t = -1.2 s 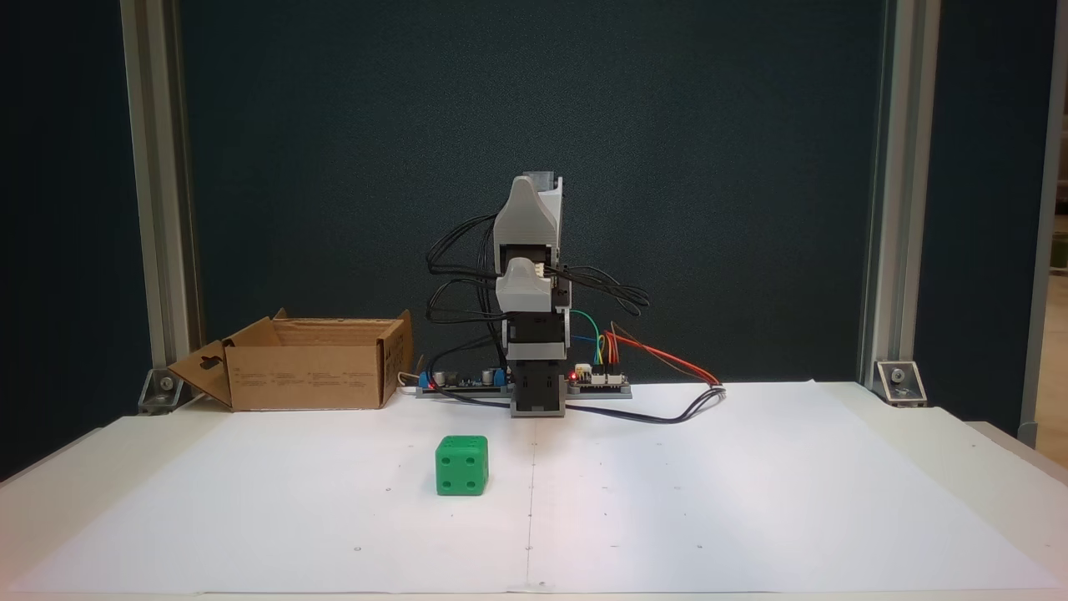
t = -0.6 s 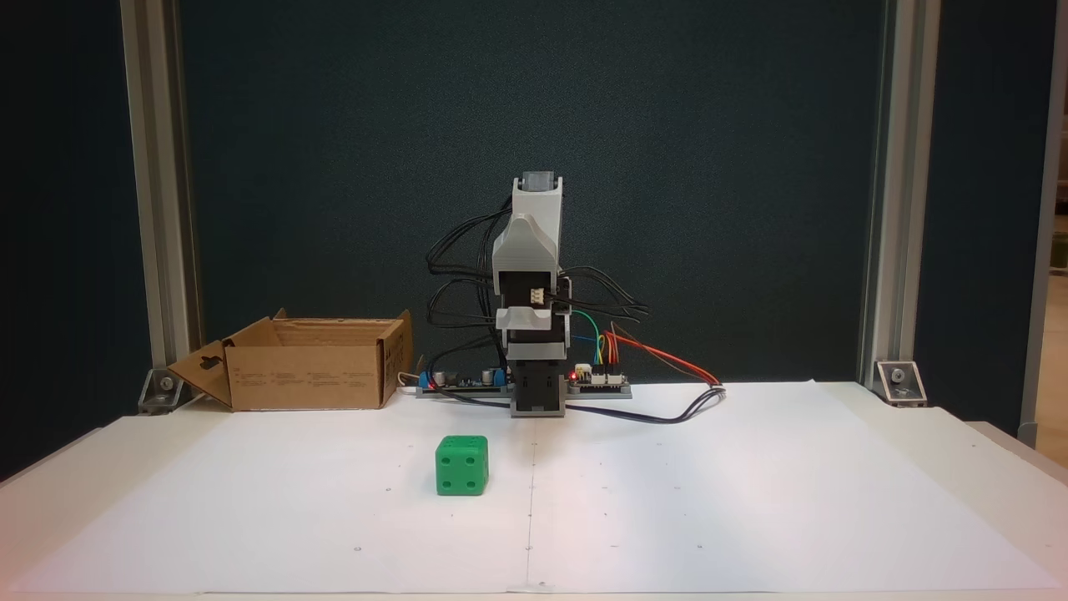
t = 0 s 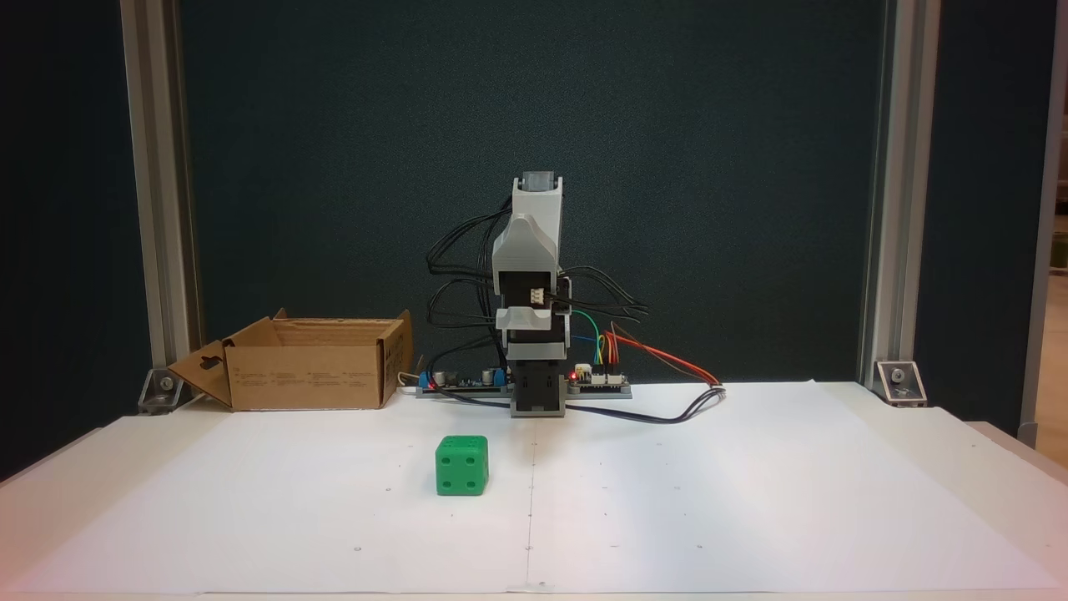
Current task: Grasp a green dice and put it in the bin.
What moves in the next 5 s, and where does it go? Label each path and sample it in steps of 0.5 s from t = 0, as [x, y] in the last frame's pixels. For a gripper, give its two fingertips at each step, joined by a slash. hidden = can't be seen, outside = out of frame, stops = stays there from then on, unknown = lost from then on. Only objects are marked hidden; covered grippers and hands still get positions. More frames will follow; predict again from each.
gripper: [528, 223]/[528, 294] [529, 223]/[529, 294] [530, 205]/[531, 282] [510, 157]/[514, 234] [447, 295]/[469, 312] [494, 352]/[497, 335] [449, 409]/[463, 387] [452, 419]/[466, 394] [452, 450]/[468, 424] [458, 459]/[475, 431] [453, 485]/[472, 454]

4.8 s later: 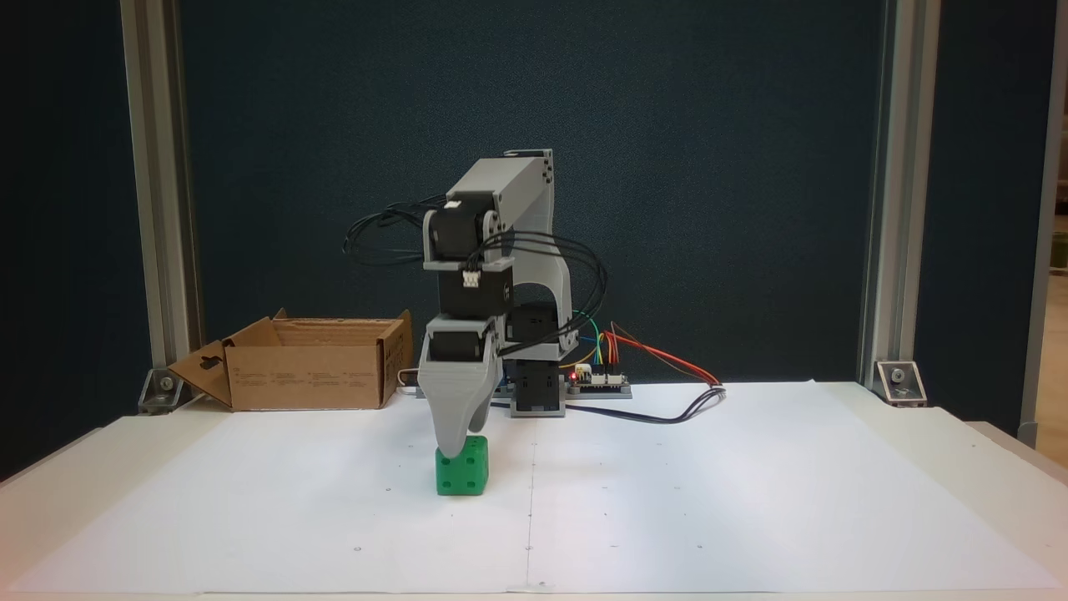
green dice: [462, 466] [462, 466] [462, 466] [460, 449] [451, 382] hidden hidden hidden hidden hidden hidden
gripper: [454, 472]/[473, 444] [453, 506]/[472, 472] [453, 506]/[470, 475] [461, 503]/[469, 487] [441, 356]/[452, 356] [324, 230]/[350, 245] [273, 306]/[301, 311] [262, 327]/[315, 331] [265, 194]/[322, 235] [507, 281]/[523, 324] [490, 298]/[507, 356]

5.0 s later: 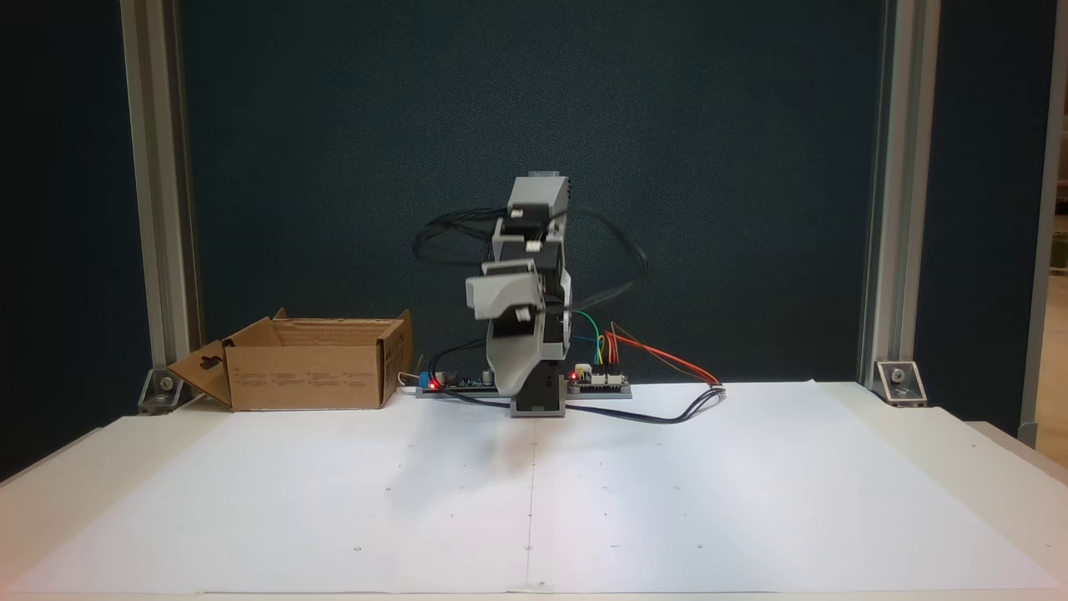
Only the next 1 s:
gripper: [490, 298]/[507, 356] [498, 322]/[511, 386] [503, 240]/[512, 312]

